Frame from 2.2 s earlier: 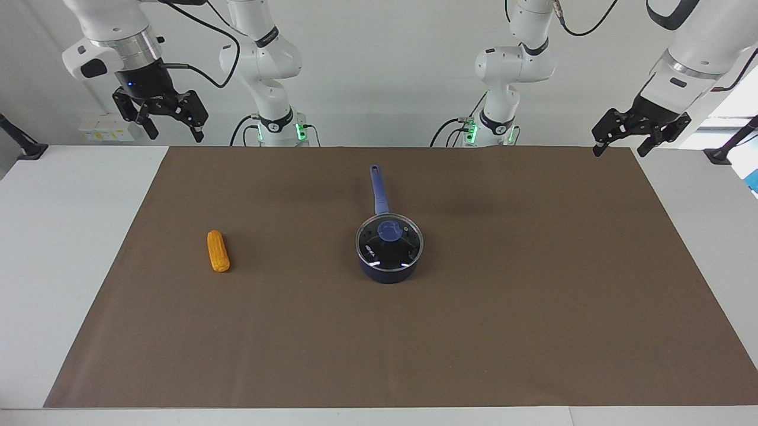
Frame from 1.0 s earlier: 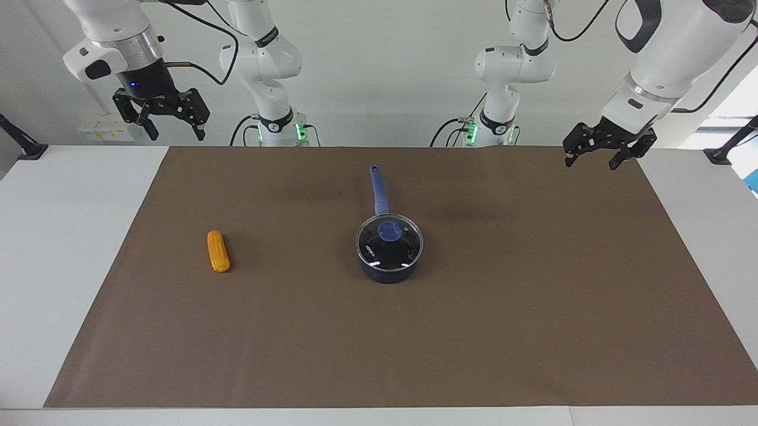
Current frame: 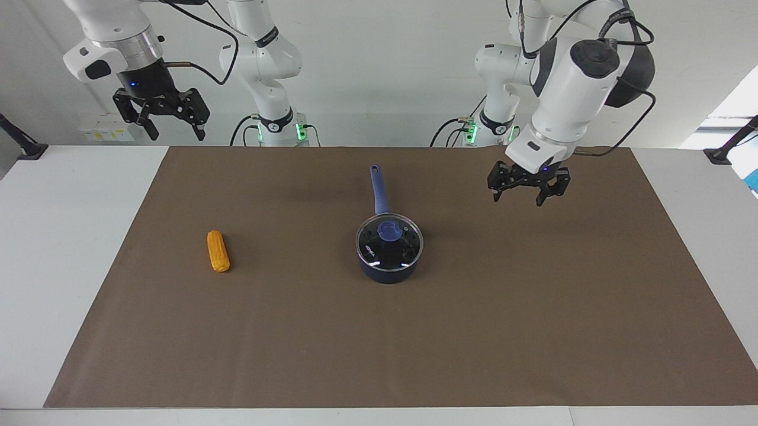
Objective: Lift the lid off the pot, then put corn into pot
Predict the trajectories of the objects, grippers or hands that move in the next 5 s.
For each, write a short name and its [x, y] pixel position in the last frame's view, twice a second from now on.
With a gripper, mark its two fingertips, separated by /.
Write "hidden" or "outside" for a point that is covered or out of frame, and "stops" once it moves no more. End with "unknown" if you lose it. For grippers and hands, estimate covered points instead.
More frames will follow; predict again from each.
glass lid with blue knob: [390, 240] [390, 240] [390, 240] [390, 240] [390, 240] [390, 240] [397, 237] [437, 236] [500, 240] [555, 244] [571, 254]
yellow corn cob: [218, 251] [218, 251] [218, 251] [218, 251] [218, 251] [218, 251] [218, 251] [218, 251] [216, 253] [215, 254] [259, 237]
left gripper: [154, 138]/[200, 141] [154, 138]/[200, 141] [154, 138]/[200, 141] [155, 138]/[201, 140] [161, 163]/[207, 163] [171, 202]/[216, 198] [187, 252]/[227, 241] [198, 265]/[230, 248] [203, 264]/[226, 252] [204, 256]/[225, 252] [249, 237]/[269, 236]
right gripper: [496, 201]/[539, 206] [441, 217]/[483, 218] [394, 229]/[433, 227] [371, 233]/[410, 231] [372, 234]/[406, 232] [376, 235]/[405, 231] [387, 231]/[411, 228] [428, 229]/[452, 227] [492, 234]/[518, 233] [546, 238]/[572, 239] [564, 248]/[589, 249]

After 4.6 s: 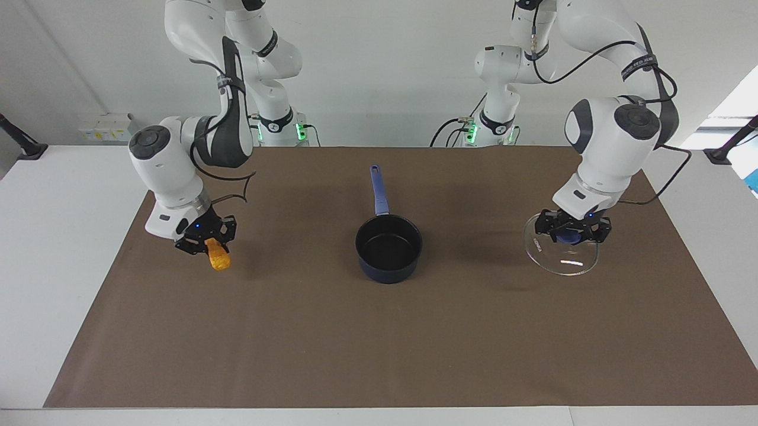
glass lid with blue knob: [563, 245] [573, 256] [574, 267] [570, 275] stops
yellow corn cob: [217, 251] [268, 234] [323, 226] [371, 233] [392, 245] [392, 246] [388, 251] [380, 252] stops
left gripper: [206, 253]/[226, 250] [259, 233]/[279, 232] [314, 221]/[333, 222] [361, 227]/[380, 227] [383, 240]/[402, 239] [382, 242]/[401, 240] [378, 247]/[400, 243] [356, 248]/[393, 242] [299, 235]/[346, 230] [234, 205]/[284, 204] [188, 163]/[240, 163]
right gripper: [554, 239]/[580, 240] [566, 250]/[591, 252] [569, 260]/[593, 263] [566, 269]/[598, 274] [574, 267]/[614, 274] [591, 236]/[635, 236] [600, 196]/[645, 194] [600, 168]/[644, 167] [597, 162]/[640, 160] [593, 163]/[636, 162] [589, 163]/[632, 163]

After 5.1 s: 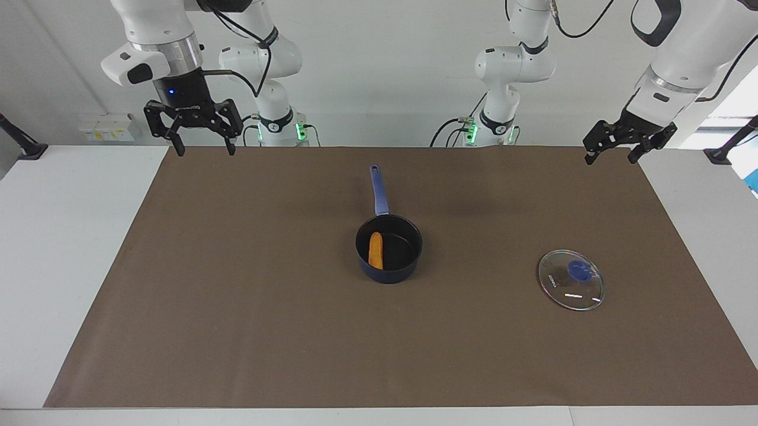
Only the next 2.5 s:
left gripper: [180, 155]/[232, 155] [157, 142]/[207, 143] [148, 138]/[198, 137] stops

